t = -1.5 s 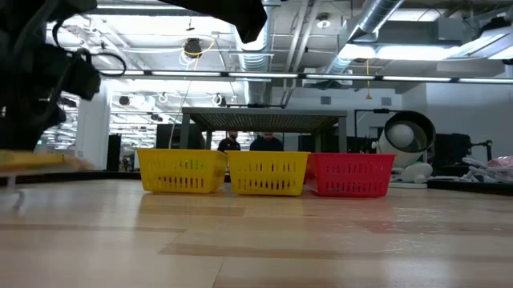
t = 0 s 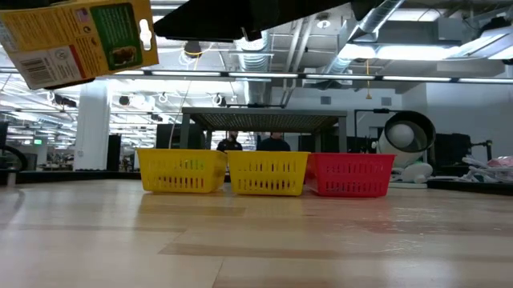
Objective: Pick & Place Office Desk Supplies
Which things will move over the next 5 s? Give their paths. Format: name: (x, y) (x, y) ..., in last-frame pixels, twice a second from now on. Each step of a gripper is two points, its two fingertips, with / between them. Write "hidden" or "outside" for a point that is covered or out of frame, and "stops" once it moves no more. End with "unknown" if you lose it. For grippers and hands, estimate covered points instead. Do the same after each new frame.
yellow crayon box: (78, 42) (83, 38) (89, 34) (94, 32) (120, 62) (147, 91) (182, 113) (231, 122) (262, 125) (278, 124) (280, 132)
robot's left gripper: (70, 78)/(39, 10) (86, 68)/outside (92, 68)/outside (92, 69)/outside (97, 71)/outside (90, 123)/(72, 73) (74, 124)/(50, 70) (74, 123)/(50, 70) (57, 119)/(23, 63) stops
robot's right gripper: (158, 32)/(167, 35) (152, 14)/(157, 20) (154, 17)/(156, 19) (156, 21)/(156, 21) (158, 27)/(158, 27) (169, 51)/(169, 51) (214, 58)/(214, 58) (260, 78)/(260, 78) (271, 99)/(271, 99) (286, 98)/(286, 98) (288, 107)/(288, 107)

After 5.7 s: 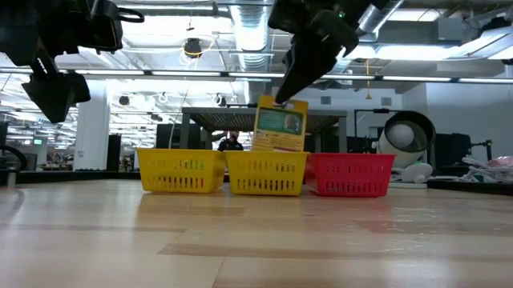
robot's left gripper: (59, 119)/(25, 64) (59, 119)/(26, 64) (64, 120)/(33, 68) (84, 121)/(54, 80) (96, 127)/(75, 100) (139, 101)/(124, 78) (147, 42)/(135, 11) (134, 76)/(129, 46) (146, 110)/(153, 97) (147, 139)/(161, 127) (153, 148)/(168, 137)
robot's right gripper: (278, 102)/(277, 103) (277, 105)/(275, 106) (276, 92)/(275, 89) (296, 53)/(293, 50) (294, 33)/(296, 36) (283, 31)/(286, 31) (311, 6)/(312, 12) (312, 10)/(313, 16) (304, 19)/(307, 24) (315, 14)/(314, 20) outside/(323, 9)

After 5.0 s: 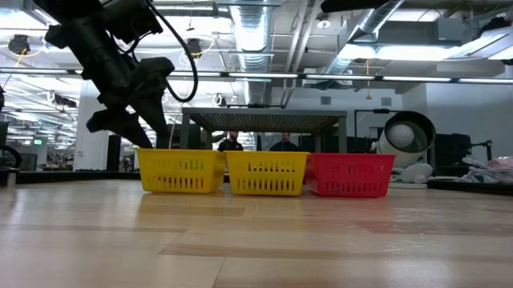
yellow plastic basket: (182, 170) (182, 170) (182, 170) (185, 169) (186, 165) (190, 147) (197, 103) (210, 76) (223, 56) (228, 68) (228, 85)
yellow plastic basket: (266, 173) (266, 173) (266, 173) (268, 173) (276, 173) (287, 174) stops
red plastic basket: (349, 174) (349, 174) (349, 174) (350, 174) (360, 175) (370, 175) stops
robot's left gripper: (153, 148)/(168, 137) (154, 160)/(169, 151) (156, 158)/(166, 152) (158, 157)/(164, 153) (160, 155)/(162, 154) (166, 134)/(167, 133) (170, 90)/(171, 89) (189, 49)/(190, 48) (203, 42)/(203, 41) (213, 67)/(214, 66) (208, 73)/(208, 72)

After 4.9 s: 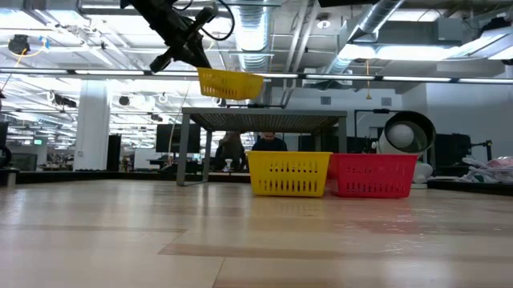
yellow plastic basket: (229, 84) (223, 90) (221, 93) (225, 95) stops
robot's left gripper: (209, 71)/(210, 71) (203, 78)/(203, 78) (201, 84)/(202, 83) (204, 89)/(207, 87) (202, 90)/(214, 81) (200, 73)/(215, 58) (216, 13)/outside outside (197, 32)/(187, 6) (183, 18)/outside outside
robot's right gripper: outside/(321, 3) outside/(321, 3) outside/(321, 3) outside/(321, 1) outside/(322, 0) outside/(321, 2) (305, 4)/(305, 12) (307, 37)/(304, 47) (321, 103)/(313, 105) (309, 158)/(301, 152) (292, 153)/(289, 149)

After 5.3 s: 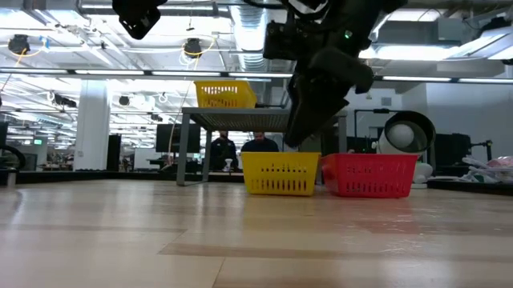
yellow plastic basket: (280, 173) (280, 173) (280, 173) (280, 173) (279, 173) (268, 148) (271, 115) (281, 90) (280, 78) (278, 86) (275, 92)
robot's left gripper: outside outside outside (164, 2)/outside (164, 2)/outside (164, 2)/outside (162, 5)/outside stops
robot's right gripper: (288, 146)/(285, 142) (285, 151)/(283, 146) (281, 165)/(280, 160) (284, 170)/(284, 168) (285, 169)/(285, 169) (276, 141)/(276, 141) (282, 104)/(282, 104) (288, 63)/(288, 63) (288, 62)/(288, 62) (286, 77)/(286, 77) (281, 86)/(281, 86)

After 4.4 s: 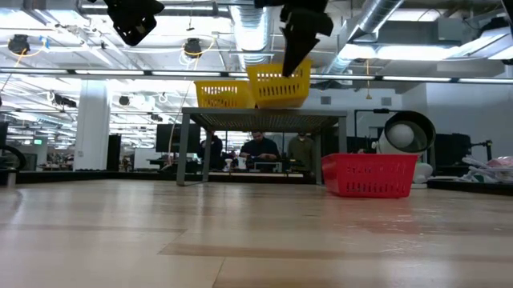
yellow plastic basket: (225, 95) (224, 95) (221, 95) (218, 95) stops
yellow plastic basket: (279, 85) (275, 91) (275, 93) (274, 95) (274, 96) (271, 94) stops
robot's left gripper: (161, 7)/outside (161, 7)/outside (161, 7)/outside (161, 7)/outside (161, 7)/outside (160, 8)/outside (160, 8)/outside (159, 10)/outside outside outside outside
robot's right gripper: (286, 75)/(286, 75) (282, 85)/(282, 85) (277, 89)/(277, 89) (282, 95)/(282, 94) (278, 91)/(277, 91) (275, 67)/(274, 67) (273, 70)/(273, 69) (287, 18)/(287, 21) outside (304, 8)/(299, 16) (331, 70)/(321, 73)

